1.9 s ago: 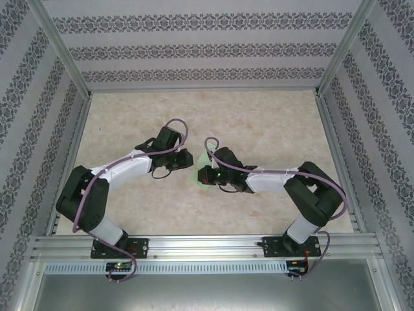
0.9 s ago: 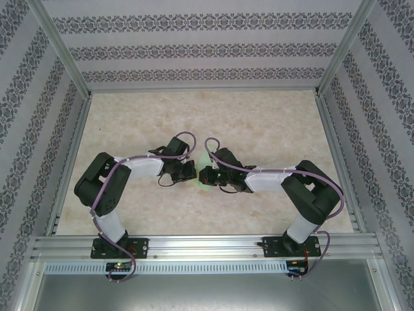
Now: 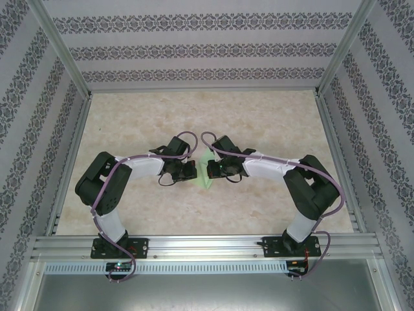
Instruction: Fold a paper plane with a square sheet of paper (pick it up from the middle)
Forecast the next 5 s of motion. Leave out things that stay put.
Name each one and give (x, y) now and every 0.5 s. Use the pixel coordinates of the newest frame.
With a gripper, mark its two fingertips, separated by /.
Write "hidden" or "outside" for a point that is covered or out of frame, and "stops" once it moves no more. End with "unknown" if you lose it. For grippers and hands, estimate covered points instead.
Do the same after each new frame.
robot's left gripper: (195, 177)/(195, 177) (195, 177)/(195, 177) (195, 177)/(195, 177) (195, 177)/(195, 177) (194, 178)/(195, 178) (195, 177)/(195, 177) (195, 177)/(195, 177) (194, 177)/(195, 176) (196, 165)/(197, 165) (203, 165)/(204, 164) (201, 170)/(203, 169)

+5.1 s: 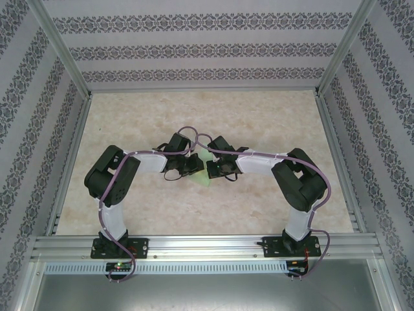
robot's right gripper: (211, 173)/(211, 173) (210, 167)/(216, 167) (200, 177)/(200, 177) (200, 182)/(201, 182) (200, 184)/(201, 185) (200, 185)/(201, 185) (202, 189)/(203, 189) (211, 185)/(212, 186) (201, 180)/(202, 181) stops

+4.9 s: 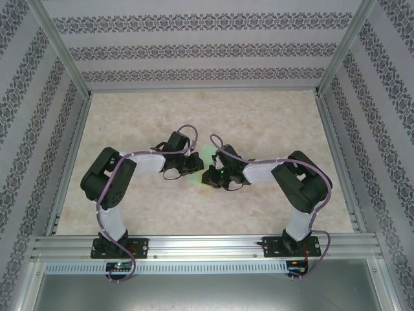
robot's left gripper: (202, 169)/(203, 168) (201, 168)/(202, 168) (199, 166)/(200, 165) (195, 160)/(196, 159) (190, 155)/(192, 154) (196, 161)/(198, 160) (199, 168)/(200, 168) (199, 169)/(201, 168) (199, 170)/(200, 169) stops

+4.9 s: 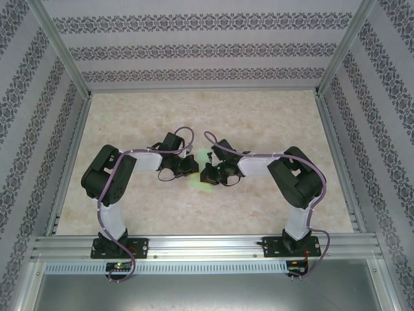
robot's left gripper: (198, 172)/(199, 172) (198, 172)/(198, 172) (198, 172)/(198, 172) (198, 172)/(198, 172) (198, 172)/(198, 172) (198, 172)/(198, 171) (198, 172)/(198, 171) (198, 171)/(198, 171) (197, 170)/(197, 169) (189, 161)/(189, 161) (197, 160)/(198, 159)
robot's right gripper: (201, 182)/(201, 183) (201, 183)/(202, 183) (203, 185)/(204, 186) (206, 189)/(207, 190) (213, 193)/(215, 194) (202, 185)/(204, 185) (208, 192)/(209, 193) (201, 183)/(203, 183) (204, 187)/(205, 187) (205, 190)/(207, 190) (209, 174)/(214, 176)

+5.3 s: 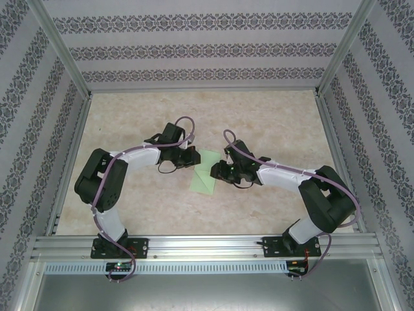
light green folded paper: (206, 172) (206, 172) (206, 172) (206, 172) (206, 172) (205, 172) (206, 171) (214, 172) (222, 172) (221, 175) (218, 178)
robot's left gripper: (200, 163)/(201, 163) (199, 168)/(200, 167) (199, 171)/(200, 170) (199, 170)/(200, 170) (199, 170)/(200, 170) (199, 170)/(200, 170) (199, 168)/(200, 168) (186, 144)/(189, 143) (156, 147)/(158, 146) (146, 147)/(150, 145) (197, 163)/(202, 162)
robot's right gripper: (211, 175)/(217, 177) (213, 178)/(220, 181) (211, 179)/(218, 182) (211, 179)/(217, 182) (211, 179)/(216, 182) (207, 177)/(212, 179) (209, 177)/(209, 177) (227, 155)/(227, 155) (233, 170)/(233, 170) (194, 181)/(203, 178) (229, 178)/(237, 181)

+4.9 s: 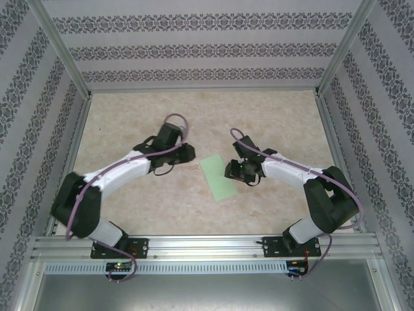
robot's left gripper: (188, 155)/(193, 154) (198, 170)/(204, 169) (201, 174)/(207, 172) (202, 172)/(208, 171) (204, 173)/(208, 172) (203, 175)/(208, 175) (204, 176)/(208, 175) (204, 176)/(208, 175) (203, 173)/(210, 174) (212, 193)/(221, 201) (215, 195)/(224, 205)
robot's right gripper: (227, 175)/(235, 178) (223, 175)/(231, 178) (223, 180)/(229, 182) (221, 180)/(227, 183) (220, 180)/(227, 183) (220, 179)/(226, 182) (219, 178)/(225, 181) (218, 176)/(223, 179) (220, 177)/(220, 177) stops

